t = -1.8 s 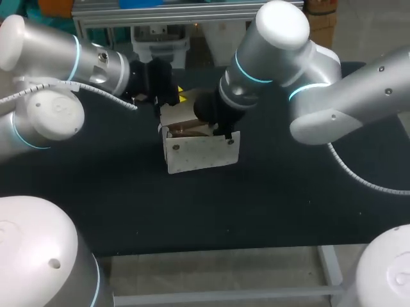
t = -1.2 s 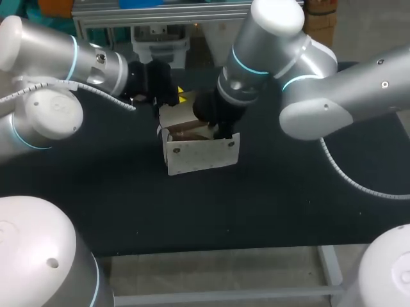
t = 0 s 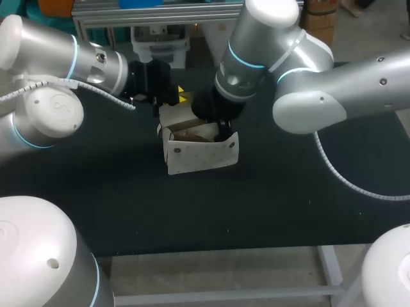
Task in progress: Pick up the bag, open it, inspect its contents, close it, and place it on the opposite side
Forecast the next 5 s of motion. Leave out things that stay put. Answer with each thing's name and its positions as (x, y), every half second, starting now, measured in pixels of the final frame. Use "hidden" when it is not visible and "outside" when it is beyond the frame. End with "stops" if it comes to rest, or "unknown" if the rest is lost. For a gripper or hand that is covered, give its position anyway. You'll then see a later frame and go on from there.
white handbag: (199, 135) (199, 134) (199, 133) (199, 132) (201, 132) (205, 136) (208, 135) (208, 135) (208, 139) (209, 144) (209, 145)
robot's left gripper: (182, 96) (182, 96) (182, 97) (182, 96) (185, 94) (189, 99) (195, 100) (193, 103) (195, 107) (197, 115) (197, 116)
robot's right gripper: (213, 130) (213, 129) (212, 120) (217, 110) (225, 107) (237, 120) (240, 133) (241, 150) (238, 166) (235, 172) (234, 170)

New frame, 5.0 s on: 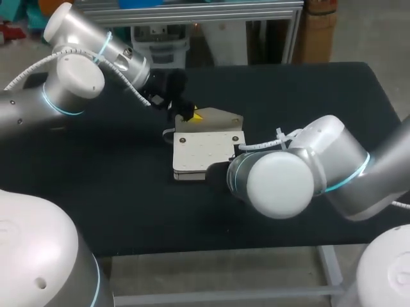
white handbag: (209, 145) (209, 145) (209, 145) (209, 145) (209, 146) (209, 153) stops
robot's left gripper: (197, 116) (199, 115) (199, 116) (201, 117) (200, 118) (201, 131) (201, 142) (200, 144) (194, 136) (195, 142) (196, 148)
robot's right gripper: (234, 170) (233, 166) (232, 163) (231, 159) stops

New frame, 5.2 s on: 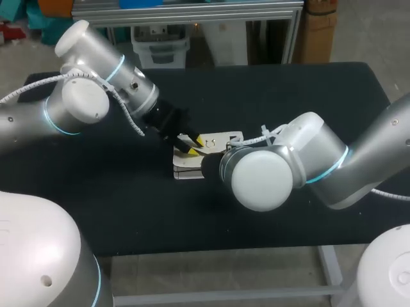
robot's left gripper: (197, 147) (195, 141) (195, 148) (194, 149) (194, 141) (189, 136) (187, 132) (182, 124) (174, 123) (174, 124) (164, 117)
robot's right gripper: (230, 160) (230, 159) (230, 159) (230, 160) (230, 159) (230, 159) (228, 154) (233, 144) (241, 139) (248, 126) (254, 122)

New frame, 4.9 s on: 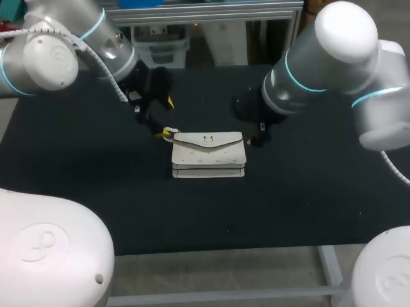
robot's left gripper: (167, 118) (154, 112) (156, 111) (163, 104) (159, 103) (163, 111) (162, 118) (164, 123) (168, 130) (172, 131) (173, 134)
robot's right gripper: (250, 123) (254, 117) (259, 115) (273, 109) (278, 108) (272, 115) (271, 121) (267, 125) (261, 132) (253, 129) (246, 136)

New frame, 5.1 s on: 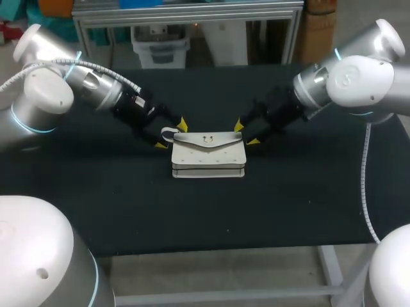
robot's left gripper: (173, 135) (175, 134) (175, 135) (177, 140) (180, 144) (180, 143) (179, 143) (181, 145) (182, 143) (174, 138) (159, 134)
robot's right gripper: (245, 136) (242, 136) (240, 136) (240, 136) (241, 138) (242, 140) (243, 140) (242, 141) (243, 139) (247, 138) (248, 147)

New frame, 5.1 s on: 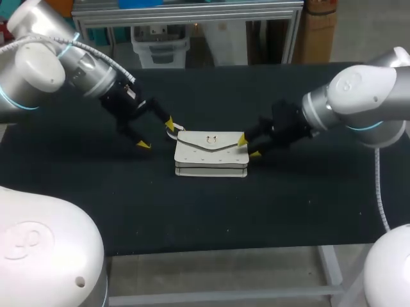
white handbag: (211, 153) (208, 153) (228, 144) (244, 139) (265, 130) (286, 120) (308, 109) (330, 98) (338, 94) (344, 90) (344, 90)
robot's left gripper: (158, 134) (153, 134) (146, 127) (140, 119) (137, 117) (123, 113) (119, 107) (114, 105) (117, 102) stops
robot's right gripper: (247, 149) (244, 149) (259, 139) (281, 132) (283, 131) (323, 113) (342, 102) (363, 92) (376, 86) (376, 85) (386, 75)

